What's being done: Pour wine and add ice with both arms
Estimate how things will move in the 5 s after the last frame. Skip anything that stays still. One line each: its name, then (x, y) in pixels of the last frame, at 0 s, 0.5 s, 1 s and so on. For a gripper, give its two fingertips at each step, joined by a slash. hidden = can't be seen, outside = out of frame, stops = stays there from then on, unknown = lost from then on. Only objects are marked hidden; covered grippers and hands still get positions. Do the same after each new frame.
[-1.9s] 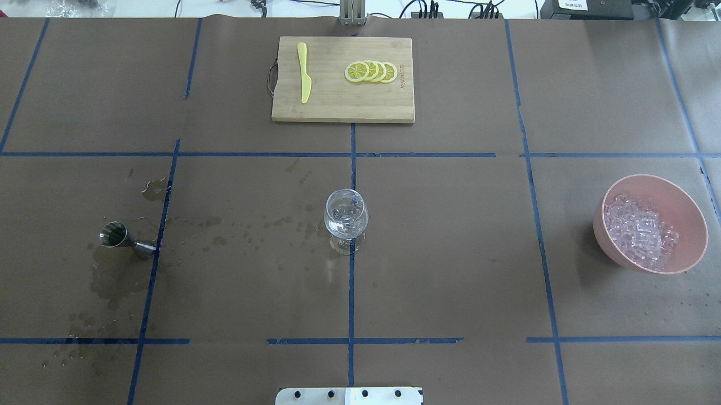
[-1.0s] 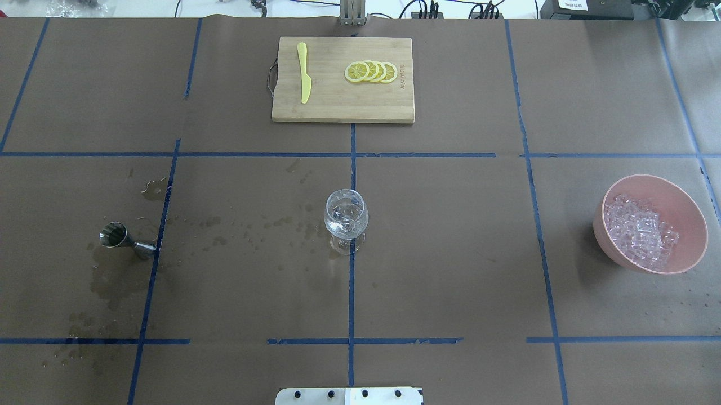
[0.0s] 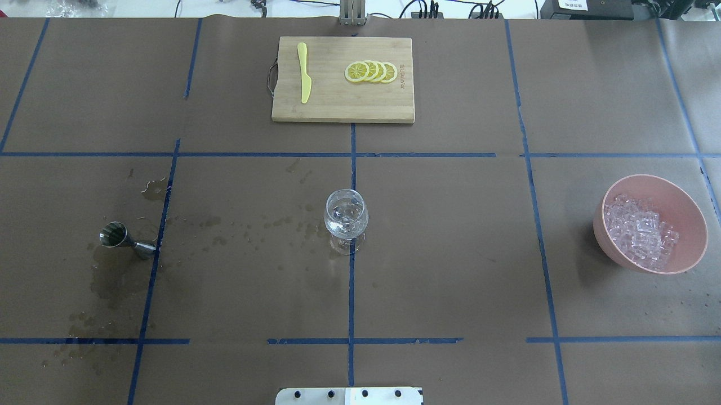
robot's left gripper: outside outside (20, 112)/(61, 136) (70, 162)/(113, 182) (87, 195)/(132, 214) (90, 217)/(135, 233) (98, 230)/(141, 244) (111, 234)/(152, 248) (120, 235)/(148, 244) stops

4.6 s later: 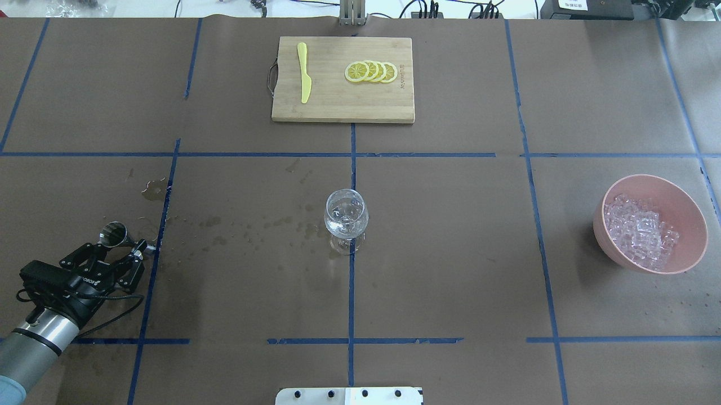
steel jigger: (126, 240) (126, 240) (126, 240) (125, 238) (126, 234) (136, 230) (146, 225) (174, 208) (201, 190) (228, 176) (251, 172)
robot's left gripper: (120, 235)/(144, 243) (123, 235)/(146, 243) (126, 235)/(145, 242) (131, 235)/(140, 238) (132, 234)/(140, 237) (141, 232)/(149, 236) (157, 220)/(165, 225) (166, 205)/(175, 211) (209, 184)/(219, 190) (239, 169)/(249, 175) (259, 168)/(269, 175)

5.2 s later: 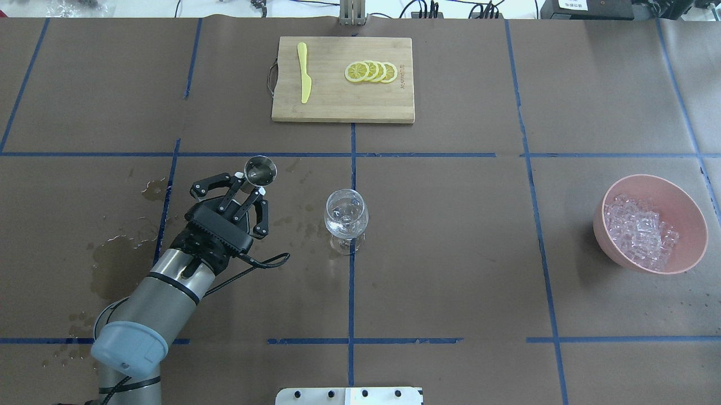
steel jigger: (258, 172) (287, 173) (313, 175) (313, 178) (313, 177) (312, 177) (312, 176) (311, 173) (313, 172) (314, 171) (312, 165)
robot's left gripper: (272, 166)/(281, 173) (297, 170)/(306, 178) (306, 169)/(314, 177) (306, 168)/(313, 177) (307, 167)/(311, 175) (308, 164)/(311, 173) (308, 162)/(310, 171) (310, 159)/(311, 168) (313, 159)/(313, 168) (316, 158)/(315, 166) (312, 150)/(314, 159)

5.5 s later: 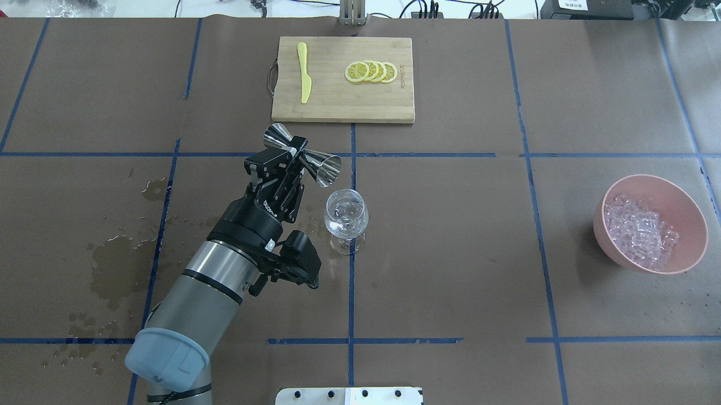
steel jigger: (305, 155) (254, 169) (178, 186) (105, 206) (82, 218) (83, 226) (91, 231) (103, 235) (113, 236) (123, 236) (124, 237)
robot's left gripper: (303, 140)/(306, 149) (252, 151)/(257, 160) (178, 170)/(185, 178) (104, 188)/(113, 197) (86, 204)/(96, 213) (94, 219)/(102, 227) (95, 225)/(104, 232) (107, 234)/(114, 240) (132, 236)/(140, 241) stops

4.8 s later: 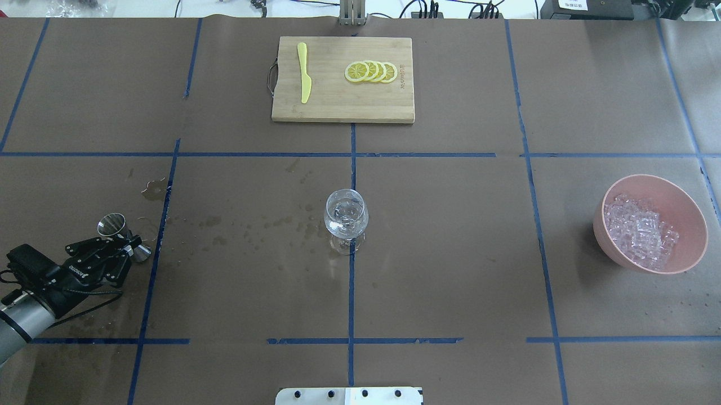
robot's left gripper: (132, 235)/(139, 239) (130, 232)/(142, 239) (129, 230)/(141, 237) (127, 229)/(142, 238) (111, 224)/(143, 242) (102, 212)/(137, 229) (101, 202)/(137, 221) (86, 165)/(123, 191) (39, 89)/(76, 120) outside outside

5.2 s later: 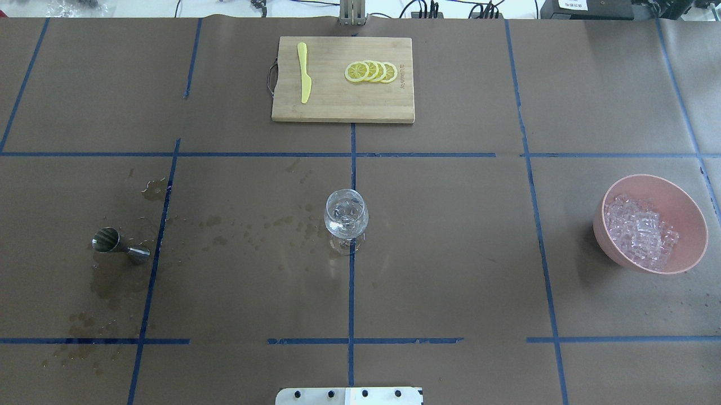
clear ice cube: (646, 223) (646, 223) (646, 223) (646, 223) (646, 223) (645, 222) (644, 217) (643, 212) (637, 203) (580, 156) (535, 150)
robot's right gripper: outside outside outside (693, 191)/outside (639, 218)/(684, 218) (631, 230)/(667, 228) (631, 233)/(658, 231) (635, 228)/(647, 227) (632, 202)/(645, 201) (578, 161)/(592, 160) (489, 160)/(505, 160)

